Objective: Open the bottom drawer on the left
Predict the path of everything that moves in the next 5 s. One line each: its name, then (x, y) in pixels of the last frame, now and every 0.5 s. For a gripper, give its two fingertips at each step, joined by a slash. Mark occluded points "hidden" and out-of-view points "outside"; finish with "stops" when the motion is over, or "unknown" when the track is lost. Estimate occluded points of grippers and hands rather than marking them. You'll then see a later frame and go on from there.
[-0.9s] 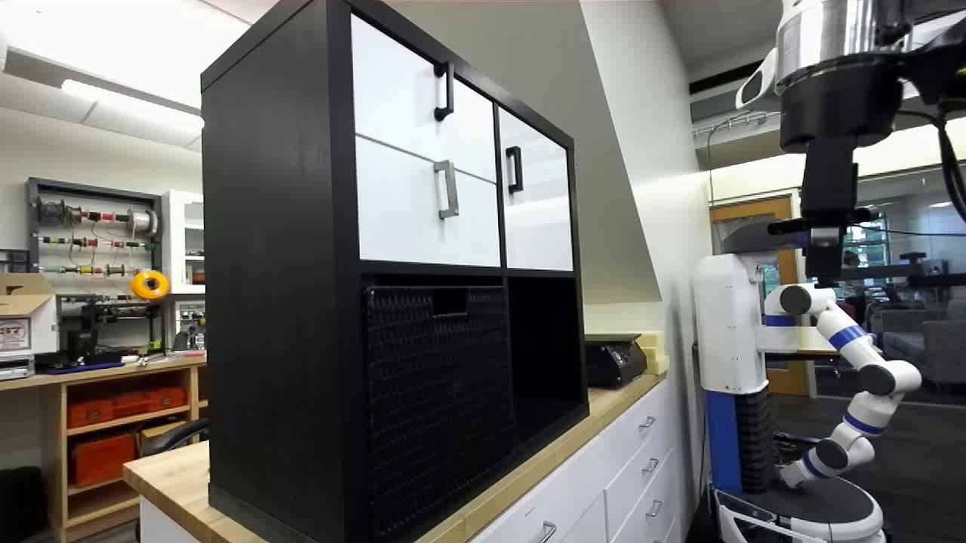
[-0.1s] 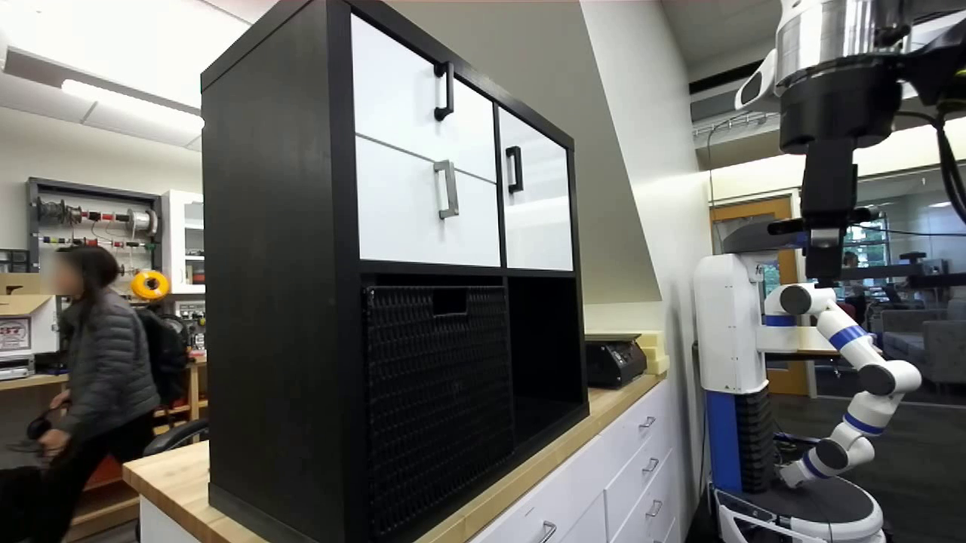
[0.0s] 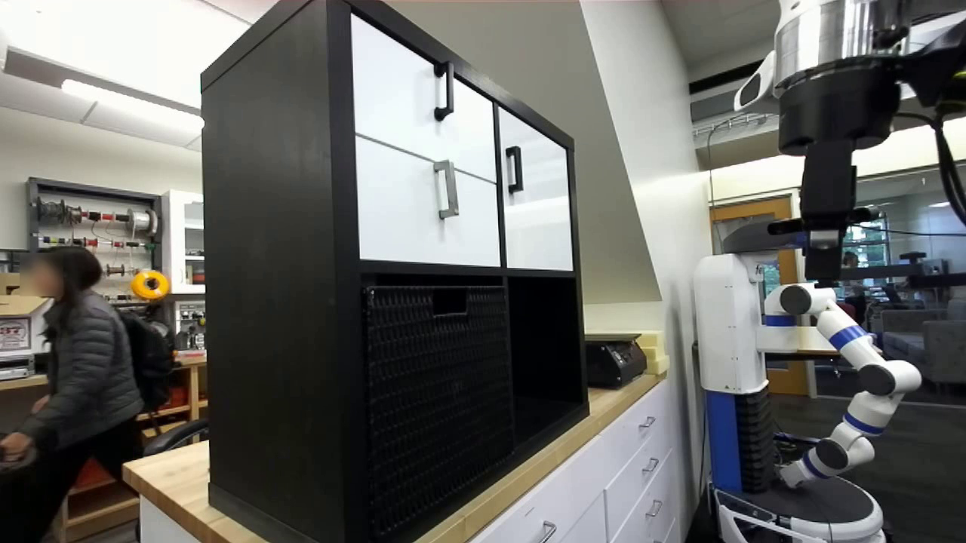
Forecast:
gripper: (822, 277)/(820, 280) (744, 307)/(732, 315) (653, 351)/(632, 363) (579, 333)/(561, 346) (573, 330)/(556, 343) (556, 326)/(543, 341) (511, 304)/(510, 325) (473, 284)/(484, 314) (449, 276)/(473, 313) (445, 273)/(470, 313) (435, 282)/(458, 324)

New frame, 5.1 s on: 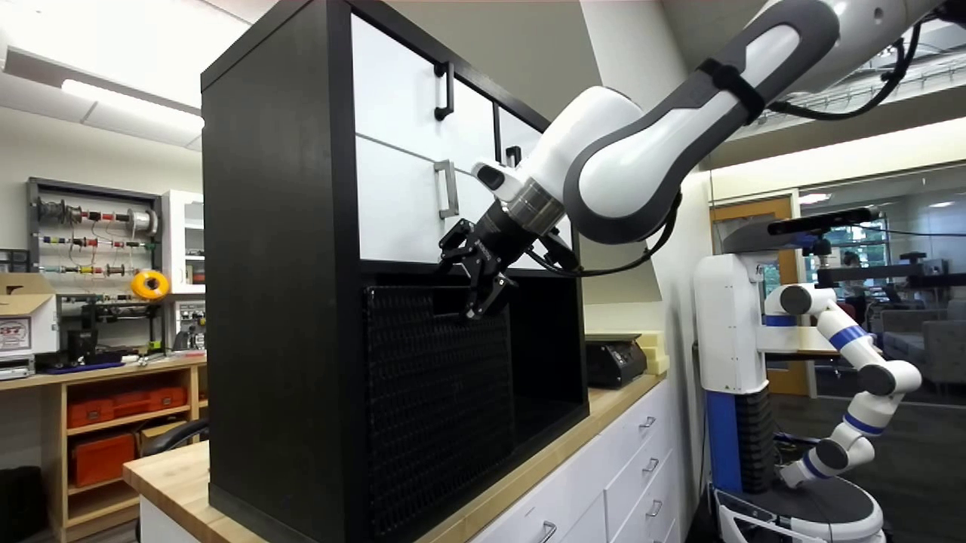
black woven basket drawer: (438, 398) (438, 398) (438, 398) (440, 398) (449, 400) (457, 404) stops
gripper: (434, 283)/(456, 325) (419, 297)/(436, 333) (418, 298)/(424, 313) (420, 297)/(425, 308) (435, 295)/(440, 302) (454, 263)/(454, 263) (474, 228)/(482, 238) (489, 230)/(518, 253) (510, 234)/(550, 253) (546, 251)/(574, 260) (561, 269)/(574, 278)

